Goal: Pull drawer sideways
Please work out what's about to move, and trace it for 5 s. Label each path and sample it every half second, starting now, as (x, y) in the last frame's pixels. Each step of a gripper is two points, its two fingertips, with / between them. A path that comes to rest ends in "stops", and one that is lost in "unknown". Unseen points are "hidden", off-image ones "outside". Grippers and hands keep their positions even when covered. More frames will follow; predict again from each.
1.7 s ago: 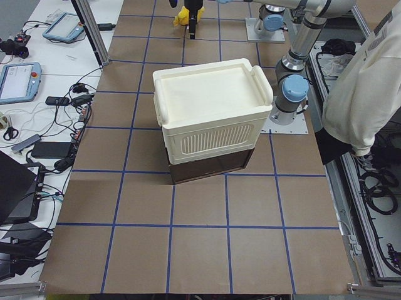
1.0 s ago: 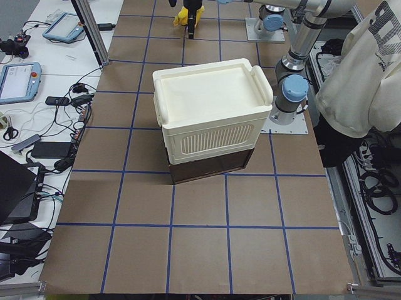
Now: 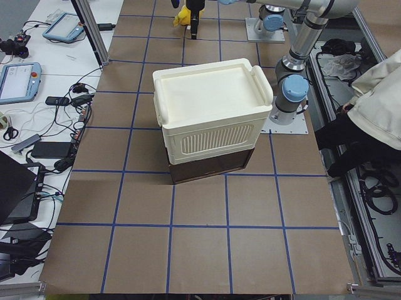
black robot gripper: (194, 39)/(194, 36) (196, 48)/(197, 45) (198, 57)/(200, 54) (199, 68)/(202, 65) (197, 87)/(202, 86) (196, 102)/(201, 101) (196, 108)/(201, 107) (196, 113)/(201, 112) (197, 116)/(202, 115) stops

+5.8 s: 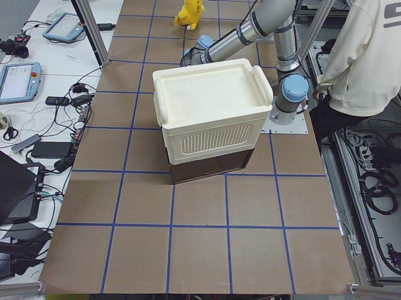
black robot gripper: (197, 116)/(202, 114) (196, 112)/(201, 111) (196, 109)/(201, 108) (195, 106)/(200, 105) (195, 104)/(200, 103) stops

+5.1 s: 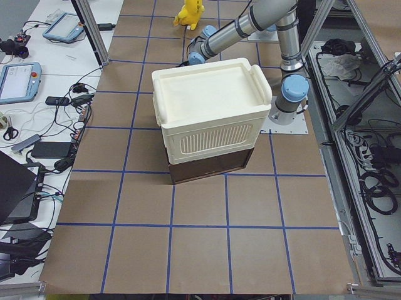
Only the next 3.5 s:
black robot gripper: (194, 101)/(199, 100) (193, 100)/(198, 99) (193, 99)/(198, 97) (193, 98)/(198, 96) (194, 87)/(198, 86) (195, 64)/(199, 62) (199, 45)/(201, 42) (207, 41)/(207, 37)

